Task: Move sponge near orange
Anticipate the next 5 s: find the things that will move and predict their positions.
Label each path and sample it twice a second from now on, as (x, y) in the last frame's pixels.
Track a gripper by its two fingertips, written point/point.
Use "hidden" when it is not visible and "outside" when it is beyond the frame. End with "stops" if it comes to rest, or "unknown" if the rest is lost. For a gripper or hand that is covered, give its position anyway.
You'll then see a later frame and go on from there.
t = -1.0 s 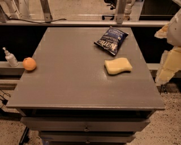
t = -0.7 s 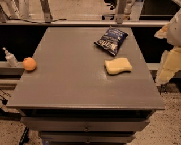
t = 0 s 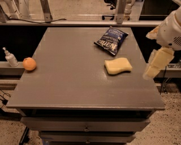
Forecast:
yellow sponge: (118, 66) (118, 66) (118, 66) (118, 66) (117, 67) (116, 66) (115, 62) (115, 55) (115, 46) (100, 47) (87, 49)
robot gripper with yellow fingers: (146, 78)/(147, 36) (133, 76)/(136, 41) (126, 79)/(129, 47) (121, 81)/(124, 53) (117, 78)/(119, 58) (116, 74)/(118, 59) (115, 69)/(117, 56) (115, 63)/(117, 49) (115, 54)/(117, 40) (101, 54)/(102, 41) (88, 56)/(90, 42)

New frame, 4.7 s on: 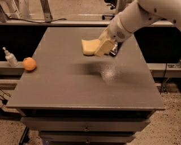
yellow sponge: (95, 47) (82, 50) (74, 52) (67, 54) (61, 56) (55, 59) (52, 62) (51, 63) stops
robot gripper with yellow fingers: (96, 55)/(98, 41) (84, 57)/(85, 43) (75, 58)/(77, 45) (68, 60)/(70, 47) (61, 63)/(63, 50) (56, 66)/(58, 53) (53, 68)/(55, 55) (52, 69)/(54, 56) (52, 68)/(54, 55) (53, 73)/(57, 49) (54, 74)/(60, 46)

